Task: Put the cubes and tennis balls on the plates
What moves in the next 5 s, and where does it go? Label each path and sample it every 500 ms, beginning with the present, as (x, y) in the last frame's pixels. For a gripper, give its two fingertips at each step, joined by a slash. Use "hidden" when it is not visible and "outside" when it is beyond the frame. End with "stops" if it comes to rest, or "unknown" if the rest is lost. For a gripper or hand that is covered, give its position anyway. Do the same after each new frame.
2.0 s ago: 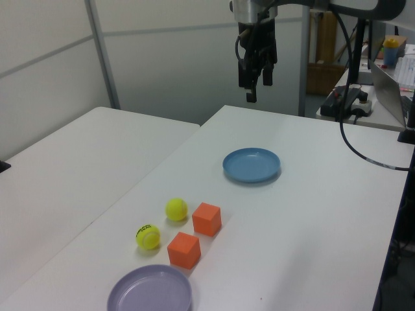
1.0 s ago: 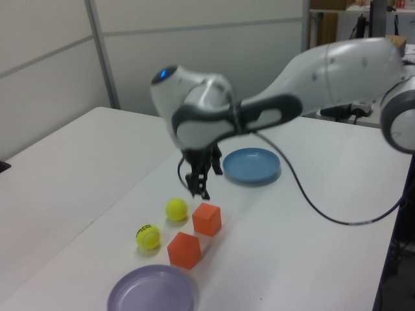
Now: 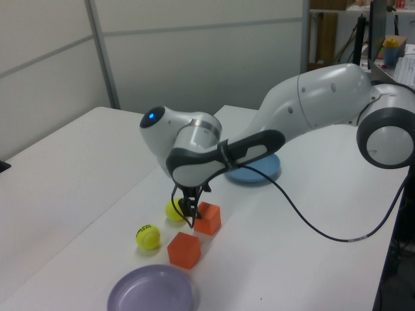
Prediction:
orange cube: (207, 219) (207, 219) (207, 219) (207, 220) (202, 200) (238, 164) (250, 164) (264, 163) (264, 163) hidden hidden
gripper: (209, 193)/(200, 218) (207, 183)/(199, 208) (212, 199)/(206, 225) (216, 208)/(212, 229) (212, 191)/(207, 207) (250, 158)/(242, 171) (256, 142)/(243, 159) (239, 146)/(225, 167) (202, 195)/(190, 223) (187, 223)/(177, 252) (186, 228)/(177, 258)

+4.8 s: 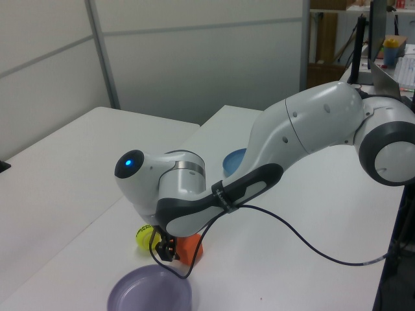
orange cube: (187, 249) (187, 249) (190, 213) (224, 168) (234, 157) (236, 156) (238, 156) hidden (238, 156) hidden (238, 156)
yellow tennis ball: hidden hidden (176, 209) (176, 209) (176, 209) (176, 209) (176, 209) (176, 210) (176, 211) (166, 203) (167, 239)
gripper: (186, 228)/(177, 257) (188, 234)/(181, 256) (189, 208)/(181, 227) (229, 150)/(218, 163) (246, 148)/(232, 161) (228, 145)/(210, 162) (189, 178)/(172, 201) (176, 195)/(162, 218) (182, 199)/(170, 221) (170, 190)/(159, 207) (176, 230)/(167, 253)

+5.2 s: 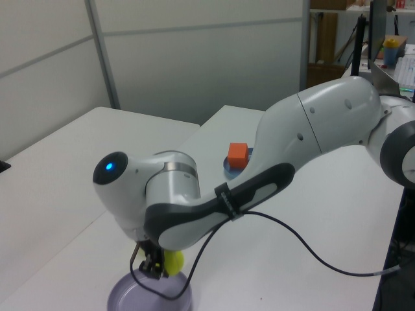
yellow tennis ball: (170, 262) (165, 291) (128, 310) stops
yellow tennis ball: (148, 237) hidden (148, 237) (149, 237) (148, 229) (147, 223) (162, 260) (166, 280) (167, 282) stops
gripper: (175, 249)/(165, 273) (172, 253)/(159, 287) (149, 217)/(132, 245) (157, 218)/(143, 246) (157, 224)/(149, 244) (156, 210)/(145, 230) (170, 248)/(162, 271) (167, 248)/(153, 282) (186, 158)/(168, 183) (243, 100)/(223, 116) (266, 88)/(244, 102)

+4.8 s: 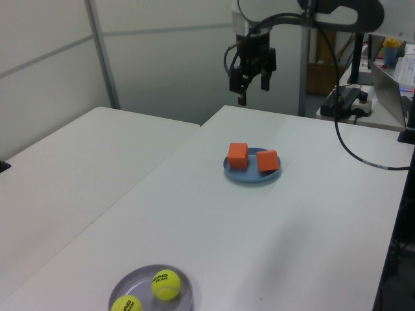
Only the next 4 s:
gripper: (264, 90)/(243, 105) (267, 85)/(245, 99) (273, 78)/(251, 91) (274, 76)/(252, 90) (276, 74)/(254, 88) (277, 74)/(255, 87) (277, 74)/(255, 87) (284, 71)/(262, 84) (286, 70)/(263, 83)

